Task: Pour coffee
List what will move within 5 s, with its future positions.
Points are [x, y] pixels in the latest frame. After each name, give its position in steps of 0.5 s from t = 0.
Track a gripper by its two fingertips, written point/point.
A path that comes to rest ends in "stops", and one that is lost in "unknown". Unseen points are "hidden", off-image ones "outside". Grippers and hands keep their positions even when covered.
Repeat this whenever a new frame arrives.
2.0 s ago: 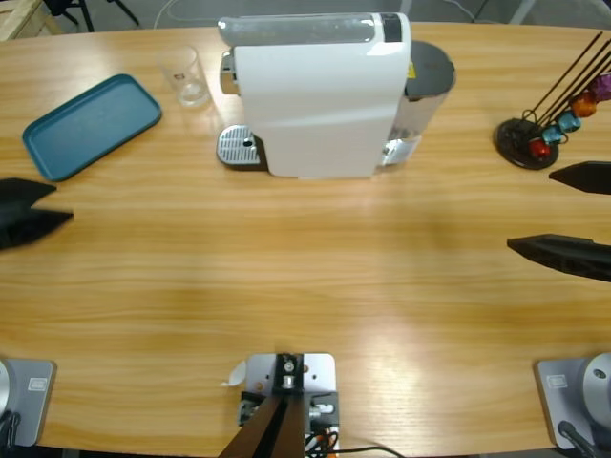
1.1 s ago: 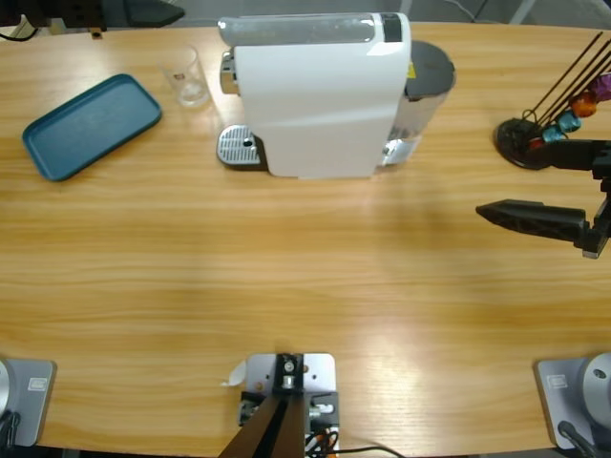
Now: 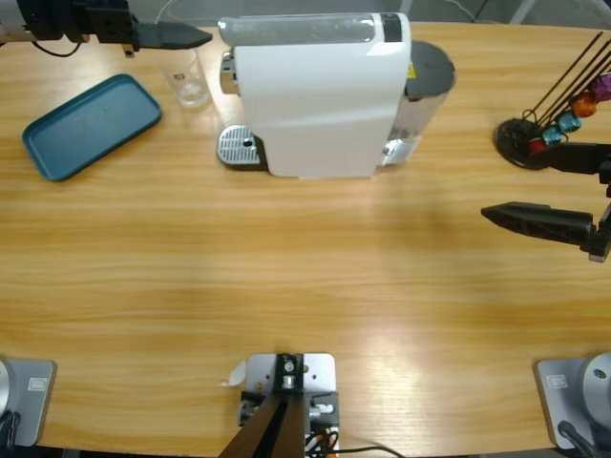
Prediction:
silver coffee machine lid: [296, 30] [296, 30] [296, 29] [298, 29] [314, 23] [362, 7] stops
left gripper: [213, 37]/[205, 33] [221, 37]/[214, 33] [226, 29]/[221, 23] [232, 23]/[230, 14] [234, 22]/[233, 11] outside outside outside [10, 163]/[7, 159] [15, 148]/[12, 144] [22, 148]/[19, 144]
right gripper: [480, 211]/[528, 156] [481, 211]/[528, 156] [484, 207]/[526, 159] [491, 200]/[519, 165] [493, 198]/[518, 167] [494, 198]/[520, 166] [526, 170]/[563, 130] [592, 126]/[609, 88] [603, 87]/[609, 78] [589, 89]/[599, 79] [585, 87]/[596, 77]

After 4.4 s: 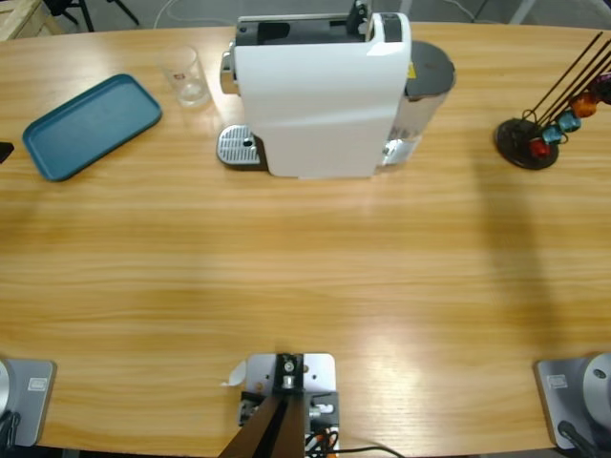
purple coffee capsule: [601, 88] [601, 88] [601, 88] [602, 88] [603, 88] [603, 88] hidden hidden [604, 59] [403, 122] [284, 89]
left gripper: [14, 148]/[11, 144] [21, 148]/[18, 144] [27, 147]/[25, 143] [34, 150]/[31, 146] [35, 150]/[32, 147] [36, 151]/[34, 147] [37, 150]/[34, 146] [38, 150]/[35, 146] [40, 151]/[37, 147] [43, 154]/[40, 150] [44, 155]/[41, 152]
right gripper: [589, 89]/[600, 79] [586, 87]/[597, 77] [577, 90]/[591, 79] [582, 92]/[595, 81] [587, 92]/[597, 82] [592, 93]/[600, 82] outside outside [607, 76]/[609, 57] [404, 145]/[409, 107] [291, 108]/[289, 67]

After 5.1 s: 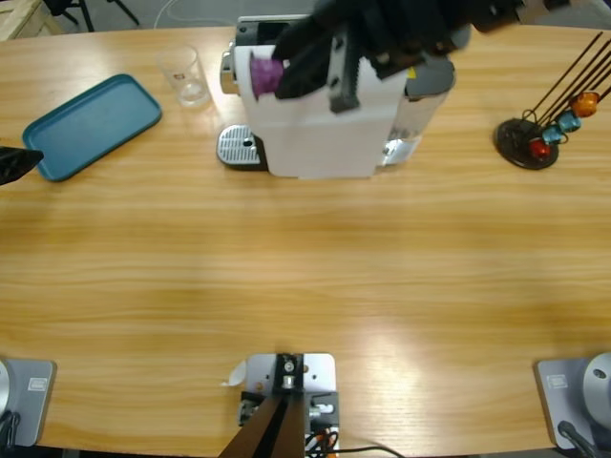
purple coffee capsule: [267, 76] [251, 13] [256, 15] [263, 15] [271, 20] hidden hidden hidden hidden hidden hidden
right gripper: [275, 94]/[272, 54] [258, 38]/[262, 11] [263, 35]/[265, 11] [266, 35]/[269, 10] [276, 39]/[278, 10] [277, 47]/[281, 7] [277, 61]/[284, 1] outside outside outside outside

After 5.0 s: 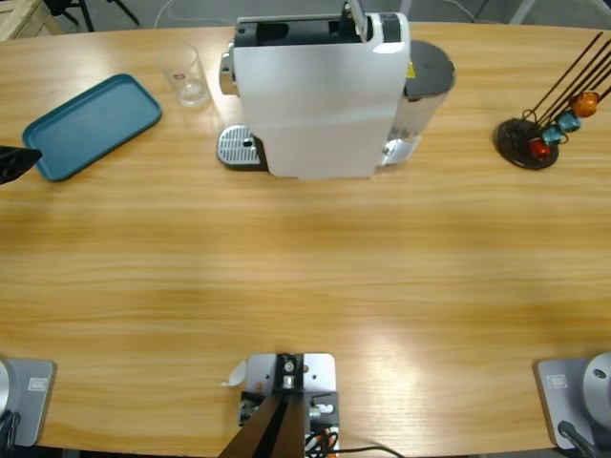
silver coffee machine lid: [355, 5] [343, 4] [307, 10] [294, 16] [295, 22] [296, 28] stops
left gripper: [42, 154]/[39, 150] [42, 154]/[39, 150] [42, 154]/[39, 150] [42, 154]/[39, 150] [42, 154]/[40, 150] [43, 154]/[40, 151] [51, 126]/[46, 122] [111, 77]/[100, 70] [145, 64]/[135, 57] [171, 61]/[162, 53] [192, 59]/[185, 51]
right gripper: outside outside [251, 4]/[255, 0] [223, 8]/[227, 1] [230, 18]/[233, 10] [236, 28]/[239, 20] [331, 65]/[350, 36] [470, 183]/[518, 103] [492, 213]/[548, 125] [484, 217]/[540, 133] [478, 221]/[534, 139]

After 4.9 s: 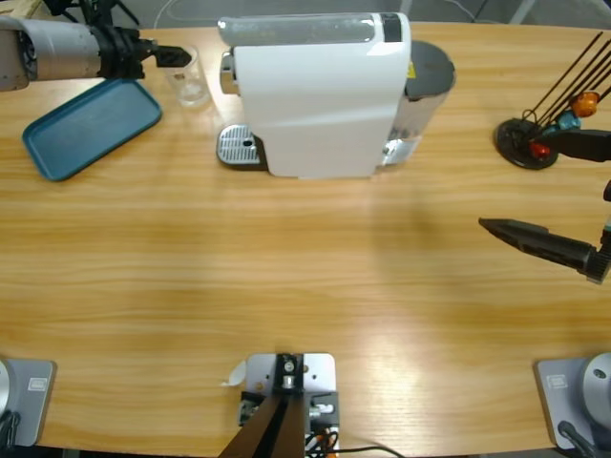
clear glass cup: [184, 76] [184, 76] [184, 76] [177, 77] [167, 55] [190, 88] [213, 120] [228, 124] stops
left gripper: [191, 59]/[184, 51] [195, 61]/[187, 52] [198, 62]/[191, 54] [193, 65]/[185, 56] [186, 47]/[176, 35] [209, 83]/[197, 72] [231, 118]/[219, 109] [245, 118]/[235, 110] [253, 137]/[217, 111] [156, 163]/[112, 134] [59, 189]/[8, 156]
right gripper: [478, 220]/[534, 139] [478, 221]/[533, 140] [478, 221]/[533, 141] [479, 221]/[534, 141] [479, 220]/[537, 141] [483, 219]/[540, 139] [487, 217]/[543, 137] [495, 215]/[554, 134] [495, 215]/[554, 134] [490, 177]/[546, 104] [484, 139]/[537, 73]

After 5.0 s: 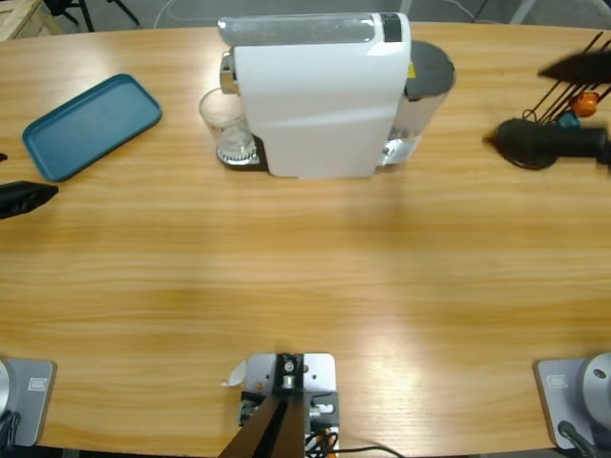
left gripper: [59, 189]/[8, 156] [70, 197]/[28, 167] stops
right gripper: [484, 139]/[537, 73] outside outside outside outside [389, 18]/[388, 12] [387, 20]/[386, 15] [386, 23]/[385, 18] [386, 26]/[385, 20] outside [387, 22]/[386, 16]

